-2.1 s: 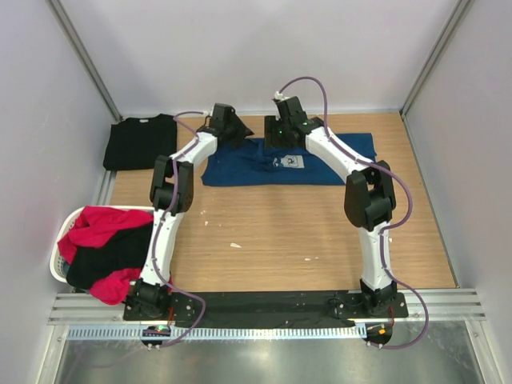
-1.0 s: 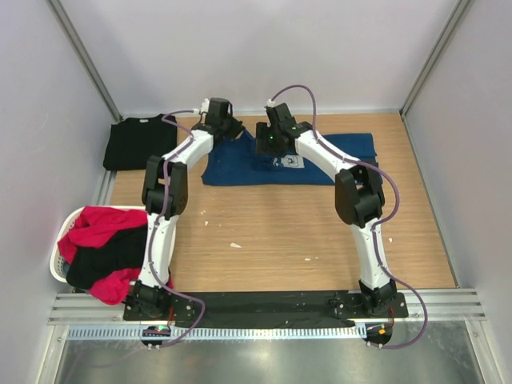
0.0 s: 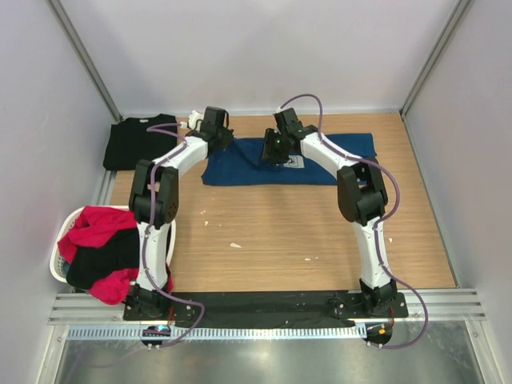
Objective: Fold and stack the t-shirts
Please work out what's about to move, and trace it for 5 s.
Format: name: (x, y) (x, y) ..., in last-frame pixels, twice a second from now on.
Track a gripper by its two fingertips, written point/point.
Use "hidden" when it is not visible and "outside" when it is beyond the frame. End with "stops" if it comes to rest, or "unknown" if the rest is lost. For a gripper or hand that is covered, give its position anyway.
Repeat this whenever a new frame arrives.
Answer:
blue t-shirt: (291, 161) (291, 161) (291, 161) (292, 161) (293, 161) (293, 169) (291, 186) (277, 198) (268, 197) stops
robot's left gripper: (230, 137)/(230, 137) (228, 148)/(228, 148) (222, 160)/(225, 155) (229, 140)/(241, 120) (243, 162)/(256, 143) (239, 160)/(252, 142) (240, 149)/(252, 132) (251, 142)/(262, 126) (256, 140)/(266, 124) (250, 135)/(265, 121) (229, 109)/(246, 95)
robot's right gripper: (259, 161)/(268, 163) (265, 165)/(273, 166) (268, 155)/(280, 156) (302, 143)/(323, 135) (321, 157)/(337, 142) (319, 167)/(335, 151) (299, 199)/(314, 182) (272, 220)/(291, 205) (259, 224)/(281, 213) (249, 202)/(273, 190) (297, 122)/(324, 127)

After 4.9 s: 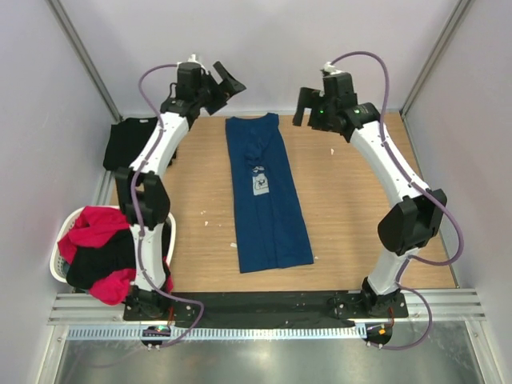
blue t-shirt: (267, 197) (267, 197) (267, 197) (267, 197) (267, 197) (266, 195) (263, 183) (261, 170) (261, 167) stops
robot's left gripper: (229, 103)/(246, 88) (231, 171)/(246, 161) (227, 238)/(242, 228) (230, 275)/(242, 265) (238, 269)/(246, 262) (240, 263)/(241, 263) (237, 217)/(237, 217) (236, 188)/(236, 188) (235, 175)/(235, 175) (231, 172)/(231, 172) (228, 169)/(236, 163)
robot's right gripper: (291, 122)/(319, 126) (273, 143)/(296, 146) (296, 221)/(316, 225) (308, 262)/(322, 268) (306, 257)/(316, 261) (308, 261)/(309, 261) (295, 211)/(295, 211) (287, 174)/(287, 174) (288, 165)/(288, 165) (286, 160)/(286, 160) (284, 156)/(287, 158)

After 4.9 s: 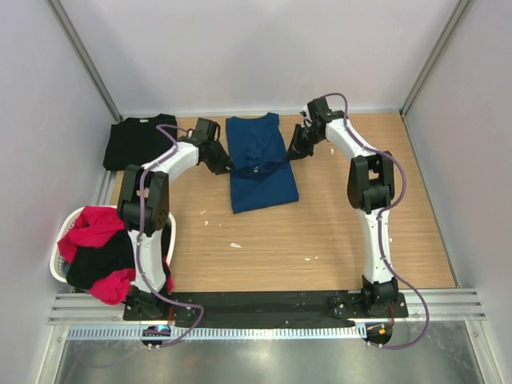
robot's left gripper: (229, 171)/(234, 168) (220, 159)/(238, 148) (257, 187)/(274, 182) (261, 157)/(277, 152) (254, 156)/(271, 153) (241, 135)/(253, 132) (243, 172)/(250, 168) (239, 169)/(246, 164) (227, 159)/(244, 152) (223, 208)/(236, 200) (226, 208)/(235, 202)
robot's right gripper: (285, 159)/(286, 160) (282, 142)/(304, 149) (297, 158)/(320, 168) (295, 156)/(319, 165) (284, 172)/(306, 177) (285, 190)/(286, 190) (291, 200)/(292, 200) (291, 199)/(291, 199) (278, 174)/(302, 177) (288, 193)/(305, 197) (287, 198)/(300, 201)

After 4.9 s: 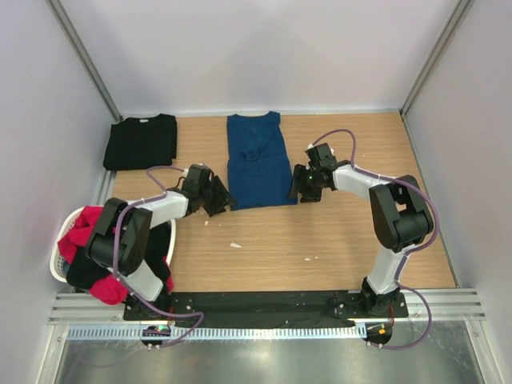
blue t-shirt: (259, 163) (261, 168) (265, 190) (262, 206) (260, 198) (260, 195) (261, 192) (260, 187) (260, 181) stops
robot's left gripper: (226, 209)/(235, 202) (233, 207)/(233, 207) (234, 237)/(234, 237) (226, 238)/(227, 237) (221, 208)/(221, 208) (222, 191)/(223, 191) (222, 176)/(222, 176) (221, 169)/(221, 169) (222, 165)/(222, 165) (209, 152)/(227, 146) (234, 158)/(239, 156)
robot's right gripper: (287, 198)/(300, 201) (293, 201)/(293, 201) (305, 239)/(305, 239) (309, 233)/(309, 233) (299, 195)/(300, 195) (298, 181)/(298, 181) (294, 170)/(294, 170) (291, 164)/(291, 164) (288, 157)/(288, 157) (279, 141)/(294, 145) (277, 146)/(280, 147)

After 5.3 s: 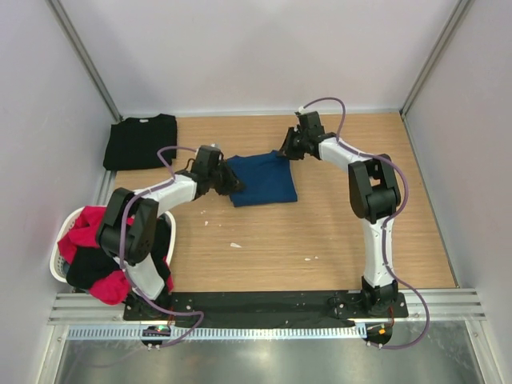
blue t-shirt: (260, 179) (260, 180) (259, 181) (259, 182) (260, 181) (258, 177) (232, 165) (194, 151) (171, 146) (158, 142) (152, 140)
robot's left gripper: (242, 187)/(244, 186) (240, 201)/(242, 200) (231, 171)/(249, 163) (219, 183)/(238, 173) (229, 183)/(243, 173) (240, 175)/(241, 174) (220, 148)/(220, 148) (178, 129)/(178, 129) (148, 126)/(148, 126) (139, 119)/(139, 119) (134, 122)/(135, 122)
robot's right gripper: (278, 155)/(279, 156) (283, 155)/(284, 155) (279, 142)/(297, 148) (298, 155)/(320, 164) (301, 164)/(323, 174) (306, 167)/(329, 176) (312, 171)/(336, 179) (311, 174)/(334, 184) (310, 173)/(332, 182) stops

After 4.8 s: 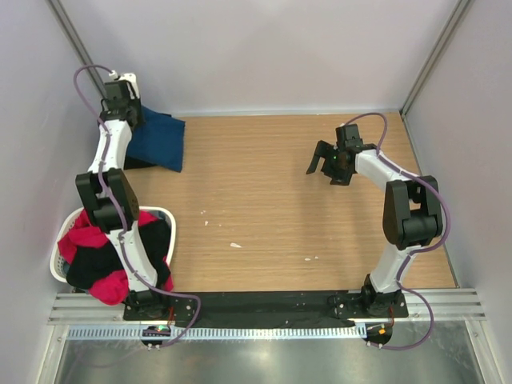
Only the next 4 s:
blue t-shirt: (154, 140) (148, 140) (141, 141) (136, 140) (132, 142) stops
robot's left gripper: (136, 120)/(137, 120) (124, 125)/(124, 125) (112, 125)/(112, 125) (106, 125)/(106, 125) (100, 136)/(120, 128) (106, 145)/(129, 133) (146, 152)/(171, 143) (148, 193)/(171, 179) (148, 199)/(171, 184)
robot's right gripper: (308, 173)/(331, 182) (306, 172)/(328, 182) (305, 172)/(327, 182) (305, 173)/(327, 183) (304, 173)/(326, 184) (303, 176)/(324, 185) (321, 152)/(345, 157) (345, 174)/(370, 182) (342, 181)/(366, 192)

